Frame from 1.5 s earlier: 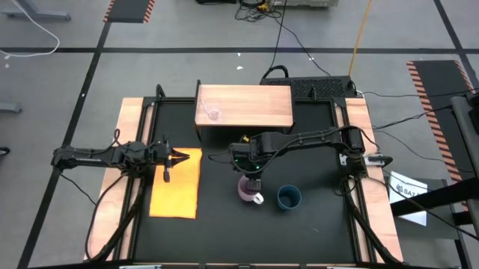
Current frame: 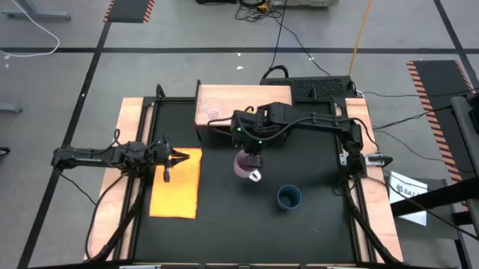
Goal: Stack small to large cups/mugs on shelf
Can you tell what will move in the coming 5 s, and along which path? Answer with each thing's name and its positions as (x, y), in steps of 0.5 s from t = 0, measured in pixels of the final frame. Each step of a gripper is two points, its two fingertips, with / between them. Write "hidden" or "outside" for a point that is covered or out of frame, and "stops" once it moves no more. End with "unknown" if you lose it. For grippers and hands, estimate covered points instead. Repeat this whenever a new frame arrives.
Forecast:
lavender mug with white handle: (246, 165) (253, 158) (260, 148) (272, 148) (281, 147) (291, 144) (295, 144) (292, 144) (293, 138) (291, 141) (287, 133)
right gripper: (245, 155)/(246, 159) (252, 148)/(254, 152) (261, 137)/(263, 140) (275, 134)/(277, 137) (286, 133)/(287, 136) (296, 131)/(298, 134) (300, 131)/(301, 134) (297, 132)/(298, 134) (300, 126)/(301, 129) (299, 129)/(300, 132) (299, 122)/(299, 125)

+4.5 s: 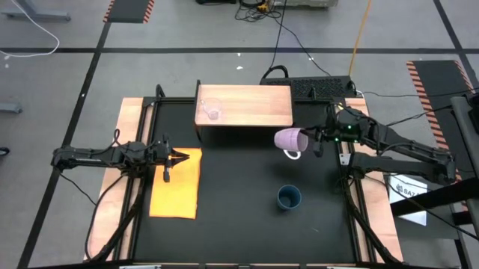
lavender mug with white handle: (291, 141) (287, 133) (283, 123) (278, 110) (272, 98) (265, 88) (259, 85) (257, 88) (257, 93) (256, 97) (254, 103)
right gripper: (299, 129)/(300, 132) (299, 122)/(299, 125) (296, 112)/(296, 115) (292, 98)/(292, 101) (282, 85)/(283, 88) (273, 75)/(274, 78) (265, 72)/(266, 75) (262, 76)/(264, 79) (261, 81)/(263, 84) (260, 84)/(261, 87) (256, 91)/(258, 94)

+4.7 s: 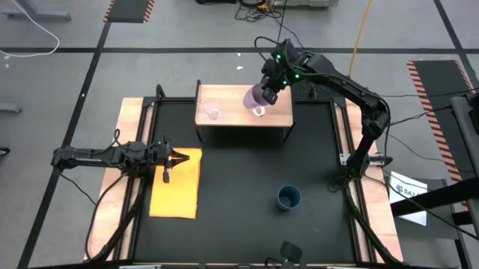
lavender mug with white handle: (256, 98) (253, 105) (256, 100) (258, 103) (259, 107) (264, 108) (268, 109) (274, 106) (272, 107) stops
right gripper: (259, 85)/(260, 88) (256, 93)/(258, 96) (258, 88)/(260, 91) (259, 91)/(261, 94) (260, 95)/(261, 98) (263, 97)/(264, 100) (267, 98)/(269, 101) (272, 94)/(274, 97) (270, 95)/(272, 98) stops

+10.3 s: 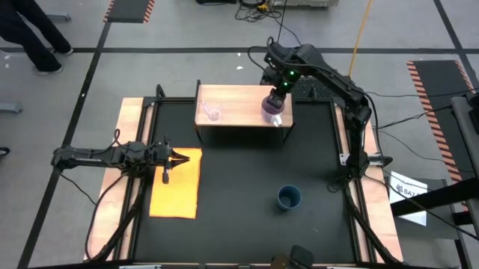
right gripper: (270, 96)/(273, 102) (271, 95)/(274, 102) (274, 95)/(277, 101) (284, 101)/(285, 104) (287, 112)/(288, 113) (290, 121)/(290, 122) (292, 130)/(292, 131) (291, 136)/(291, 138) (292, 141)/(292, 143) (293, 146)/(293, 148) (294, 150)/(294, 151)

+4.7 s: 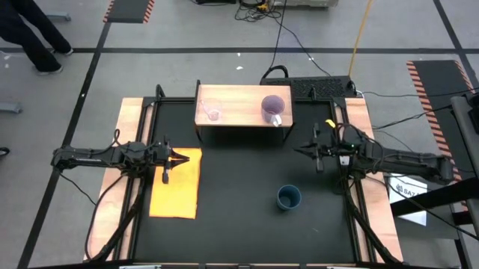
left gripper: (189, 158)/(189, 159) (189, 158)/(189, 159) (189, 156)/(189, 158) (191, 153)/(191, 155) (198, 151)/(198, 153) (209, 154)/(209, 155) (233, 138)/(233, 140) (249, 135)/(249, 137) (248, 121)/(248, 123) (262, 107)/(262, 109) (277, 93)/(277, 96)

